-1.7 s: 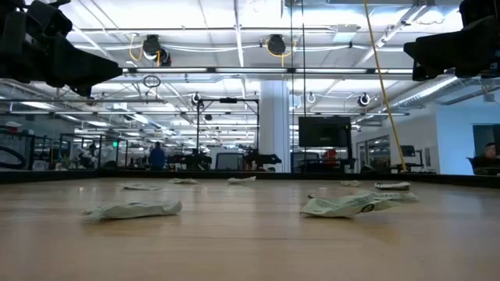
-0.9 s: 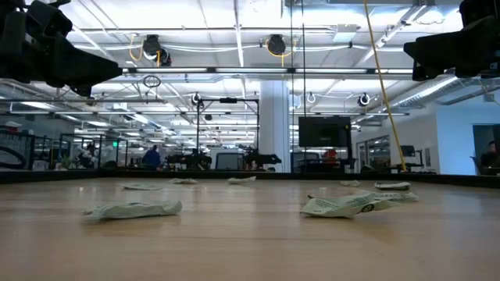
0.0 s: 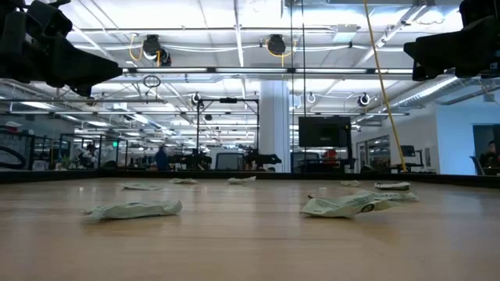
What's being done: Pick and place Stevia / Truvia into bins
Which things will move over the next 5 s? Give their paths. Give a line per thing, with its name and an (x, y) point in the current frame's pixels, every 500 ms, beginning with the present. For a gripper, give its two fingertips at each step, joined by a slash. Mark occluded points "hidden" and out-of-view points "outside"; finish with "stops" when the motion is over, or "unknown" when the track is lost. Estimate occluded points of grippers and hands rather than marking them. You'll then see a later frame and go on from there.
robot's left gripper: (121, 72)/(117, 67) (121, 72)/(117, 67) (122, 67)/(117, 62) (122, 64)/(118, 56) (122, 64)/(118, 56) (125, 55)/(123, 46) (133, 48)/(132, 40) (50, 118)/(32, 107) (2, 157)/outside (4, 176)/outside outside
robot's right gripper: (420, 52)/(410, 56) (420, 52)/(410, 56) (420, 52)/(410, 56) (420, 52)/(410, 56) (420, 52)/(410, 56) (420, 43)/(410, 49) (405, 4)/(403, 9) (404, 6)/(403, 10) (404, 6)/(403, 10) (400, 13)/(399, 18) (399, 17)/(397, 22)

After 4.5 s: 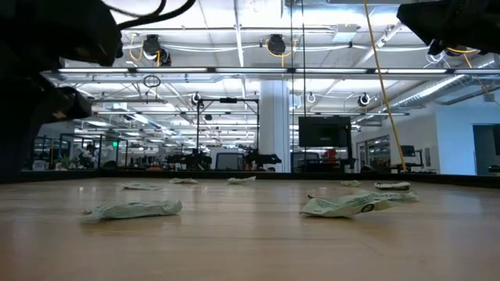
robot's left gripper: (4, 176)/outside outside outside outside outside outside outside outside (96, 79)/(97, 77) (142, 115)/(144, 114) (131, 154)/(132, 156)
robot's right gripper: (400, 13)/(399, 18) (399, 17)/(397, 22) (399, 17)/(397, 22) (399, 16)/(397, 22) (399, 17)/(397, 22) (402, 11)/(399, 16) (401, 12)/(399, 17) (400, 15)/(398, 20) (382, 4)/(377, 12) (317, 86)/(314, 89) (305, 117)/(303, 118)

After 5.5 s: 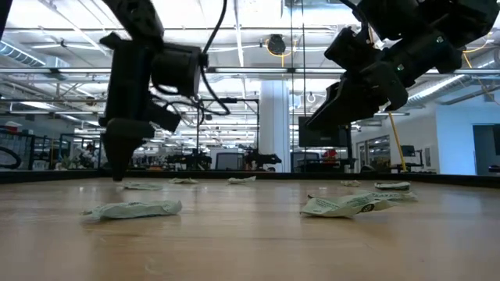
pale green sweetener packet: (184, 181) (184, 181) (184, 181) (184, 181) (154, 160) (106, 125) (67, 97) hidden hidden hidden hidden
robot's left gripper: (113, 178)/(114, 182) (117, 178)/(117, 178) (191, 150)/(192, 150) (186, 174)/(186, 178) (187, 182)/(187, 185) (179, 164)/(179, 164) (8, 76)/(7, 75) outside outside outside (110, 105)/(111, 102)
robot's right gripper: (307, 123)/(305, 123) (307, 122)/(304, 122) (299, 114)/(297, 113) (299, 113)/(296, 112) (299, 113)/(296, 112) (299, 113)/(296, 112) (300, 114)/(297, 113) (300, 114)/(297, 113) (300, 114)/(297, 113) (307, 127)/(305, 124) (379, 167)/(377, 163)

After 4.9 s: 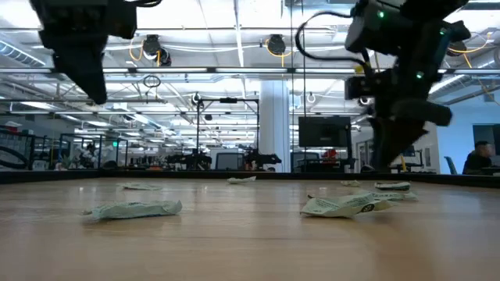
pale green sweetener packet: (392, 186) (389, 185) (371, 184) (360, 181) (359, 185) (358, 189) (357, 189) (351, 187) (340, 165) (324, 172) (309, 187)
robot's left gripper: (104, 104)/(105, 101) (113, 105)/(114, 103) (117, 104)/(118, 102) (120, 103)/(122, 101) (164, 75)/(166, 69) (164, 75)/(165, 69) (165, 75)/(165, 69) (166, 73)/(167, 68) (206, 92)/(207, 89) (241, 77)/(240, 75) (242, 88)/(240, 88)
robot's right gripper: (378, 164)/(374, 160) (400, 187)/(397, 181) (391, 204)/(387, 199) (353, 175)/(352, 175) (354, 175)/(353, 175) (361, 174)/(355, 175) (370, 182)/(365, 183) (361, 188)/(359, 188) (341, 162)/(340, 162) (294, 108)/(293, 113) (307, 144)/(306, 148)

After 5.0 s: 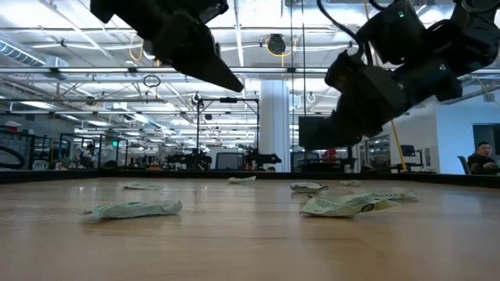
pale green sweetener packet: (309, 187) (301, 185) (302, 182) (289, 154) (283, 140) (280, 131) (271, 124) (251, 121) (187, 74) hidden hidden
robot's left gripper: (242, 88)/(240, 88) (245, 89)/(244, 89) (247, 108)/(241, 109) (273, 128)/(276, 129) (275, 128)/(280, 125) (276, 127)/(278, 126) (277, 127)/(277, 127) (262, 134)/(263, 134) (194, 73)/(194, 72) outside outside
robot's right gripper: (307, 144)/(306, 148) (311, 192)/(308, 192) (305, 189)/(304, 189) (290, 162)/(290, 162) (281, 133)/(280, 134) (280, 130)/(280, 131) (281, 130)/(280, 135) (291, 119)/(282, 128) (289, 127)/(282, 134) (291, 134)/(284, 142) (292, 136)/(284, 143)

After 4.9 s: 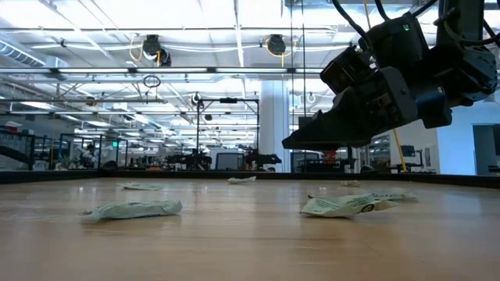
pale green sweetener packet: (351, 183) (351, 183) (351, 183) (351, 183) (351, 183) (327, 165) (287, 136) (248, 106) (221, 85) (203, 69) (201, 67)
robot's left gripper: outside outside outside (107, 103)/(108, 101) (126, 109)/(128, 109) (134, 106)/(137, 105) (184, 70)/(183, 68) (205, 47)/(201, 42) (202, 59)/(192, 51) (214, 70)/(203, 63) (214, 68)/(212, 66)
robot's right gripper: (292, 136)/(284, 143) (291, 136)/(284, 143) (297, 142)/(290, 147) (339, 158)/(340, 153) (350, 182)/(354, 177) (325, 158)/(325, 158) (305, 75)/(305, 75) (256, 72)/(256, 72) (211, 59)/(211, 59) (210, 55)/(210, 55) (210, 53)/(210, 53)

